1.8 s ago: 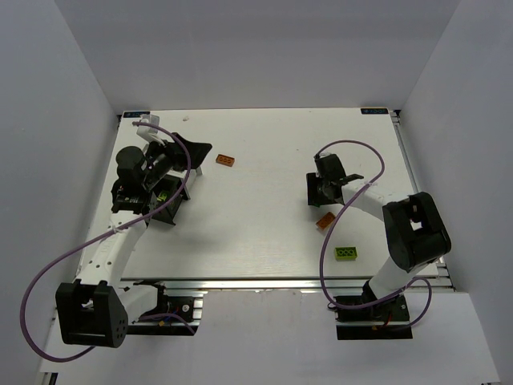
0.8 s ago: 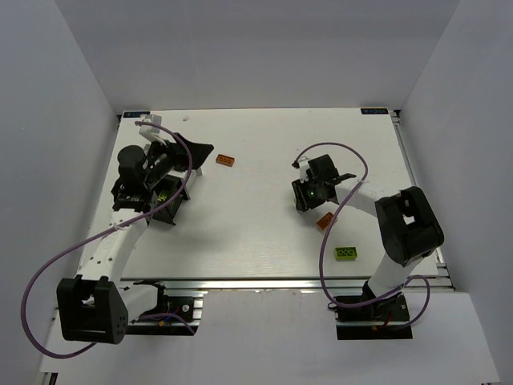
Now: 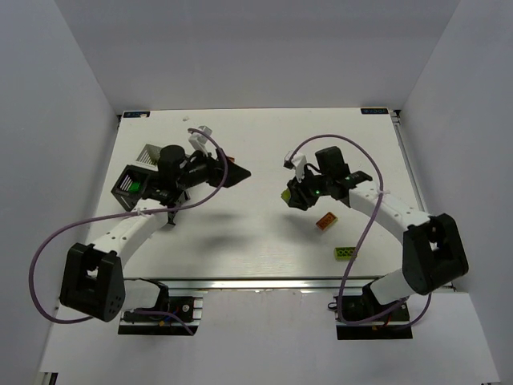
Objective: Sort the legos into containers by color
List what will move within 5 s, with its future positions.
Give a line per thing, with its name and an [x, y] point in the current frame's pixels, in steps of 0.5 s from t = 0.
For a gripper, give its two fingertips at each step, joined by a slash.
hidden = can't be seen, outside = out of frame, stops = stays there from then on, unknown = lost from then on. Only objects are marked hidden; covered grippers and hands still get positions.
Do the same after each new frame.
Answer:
lime green lego brick: [287, 196] [283, 204] [279, 205] [277, 204] [275, 204] [275, 205] [275, 205] [274, 206] [274, 206] [272, 204] [263, 193]
dark green lego brick: hidden [289, 208] [285, 208] [282, 207] [281, 206] stops
robot's left gripper: [235, 169]/[249, 172] [250, 186]/[264, 189] [255, 189]/[267, 193] [261, 195]/[272, 199] [265, 200]/[275, 203] [267, 200]/[276, 203] [268, 203]/[277, 205] [271, 206]/[278, 207] [273, 208]/[277, 209] [273, 207]/[277, 208] [267, 202]/[272, 203]
robot's right gripper: [288, 204]/[293, 197] [285, 213]/[287, 202] [280, 215]/[283, 204] [278, 213]/[280, 202] [277, 213]/[279, 202] [277, 213]/[280, 202] [276, 213]/[279, 202] [275, 214]/[278, 203] [275, 215]/[278, 204] [275, 214]/[278, 204] [272, 210]/[275, 199]

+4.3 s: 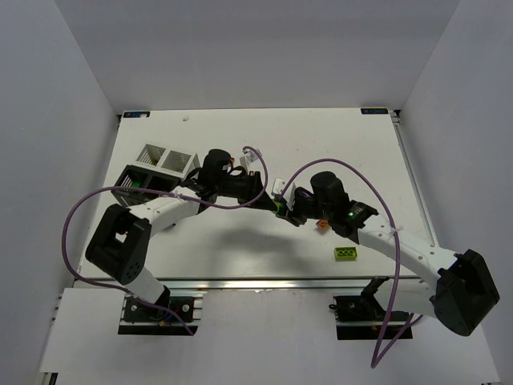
lime green lego brick: [275, 207] [266, 196] [257, 185] [249, 175] [242, 170] [228, 158] [192, 146] [147, 148] [131, 152] [126, 157] [124, 158]
dark green lego brick: [280, 209] [279, 209] [277, 209] [276, 209] [276, 209] [270, 216] hidden hidden hidden hidden hidden
robot's left gripper: [273, 207]/[277, 208] [269, 204]/[273, 205] [253, 186]/[258, 187] [247, 178]/[253, 179] [240, 172]/[247, 173] [226, 159]/[234, 160] [192, 146]/[202, 147] [144, 145]/[156, 145] [126, 152]/[138, 152] [127, 154]/[138, 154] [124, 155]/[136, 155]
robot's right gripper: [275, 215]/[278, 204] [273, 212]/[276, 201] [274, 213]/[276, 202] [274, 214]/[277, 204] [274, 215]/[277, 204] [269, 222]/[271, 211] [234, 218]/[232, 207] [193, 208]/[190, 198] [158, 188]/[157, 177] [143, 177]/[146, 167] [135, 179]/[139, 169]

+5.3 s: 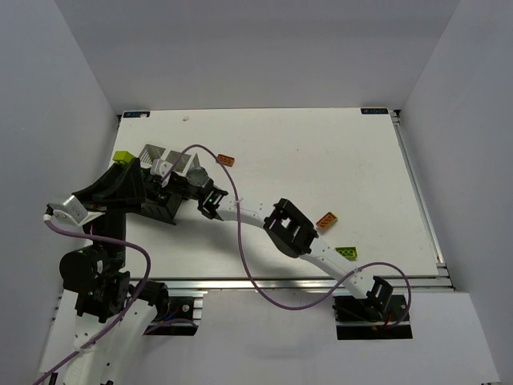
lime green lego brick: [123, 158] [123, 158] [124, 158] [124, 158] [128, 154] [151, 144] hidden hidden [173, 213] [175, 213] [178, 214]
dark green lego brick: hidden hidden hidden hidden [143, 148] [214, 163] [257, 191] [270, 206] stops
robot's left gripper: [124, 155]/[136, 155] [123, 155]/[135, 155] [124, 155]/[136, 155] [124, 155]/[136, 155] [129, 152]/[141, 152] [147, 145]/[158, 145] [183, 144]/[193, 143] [181, 179]/[190, 174] [168, 212]/[177, 204] [172, 218]/[180, 210] [175, 218]/[183, 210]
robot's right gripper: [135, 181]/[138, 171] [131, 180]/[135, 171] [133, 184]/[136, 174] [133, 184]/[136, 174] [136, 164]/[139, 153] [203, 168]/[205, 159] [259, 200]/[259, 190] [269, 212]/[270, 205] stops

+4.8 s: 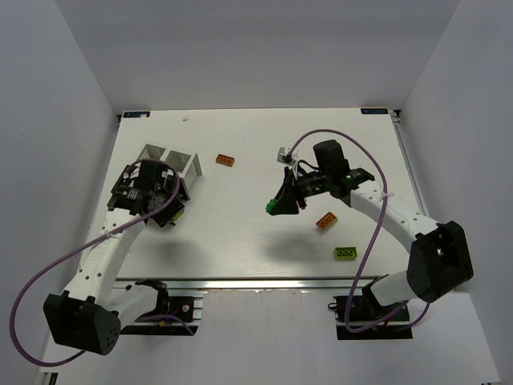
lime green lego brick: [177, 213] [180, 216] [182, 217] [182, 212] [179, 202] [172, 186] hidden hidden hidden hidden hidden
robot's left gripper: [173, 218]/[181, 210] [177, 222]/[186, 214] [178, 222]/[187, 214] [178, 217]/[187, 210] [175, 204]/[184, 197] [168, 191]/[176, 184] [157, 185]/[165, 178] [155, 177]/[163, 169] stops

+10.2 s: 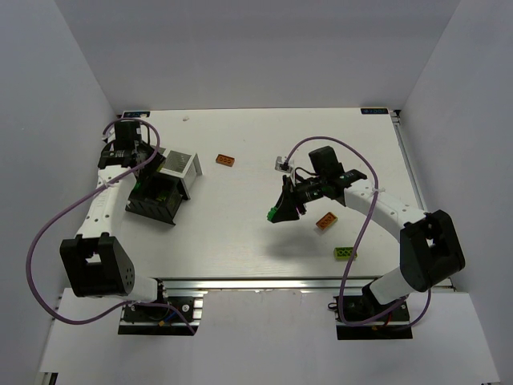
dark green lego brick: [273, 214] [273, 215] [273, 215] [273, 216] [276, 219] [280, 222] [282, 209] [285, 198] [286, 195] [282, 199] [277, 205]
robot's left gripper: [155, 170]/[162, 162] [155, 169]/[161, 160] [150, 159]/[156, 151] [144, 163]/[155, 148] [152, 159]/[164, 144] [224, 162]/[235, 154] [253, 170]/[263, 168] [257, 179]/[266, 176] [272, 197]/[282, 196] [274, 199]/[283, 198] [278, 200]/[283, 200]
robot's right gripper: [271, 219]/[272, 213] [271, 220]/[271, 214] [271, 220]/[271, 213] [272, 221]/[272, 215] [272, 222]/[272, 215] [279, 228]/[277, 218] [279, 215]/[279, 204] [282, 203]/[285, 193] [282, 200]/[285, 190] [279, 205]/[282, 195] [273, 210]/[276, 200]

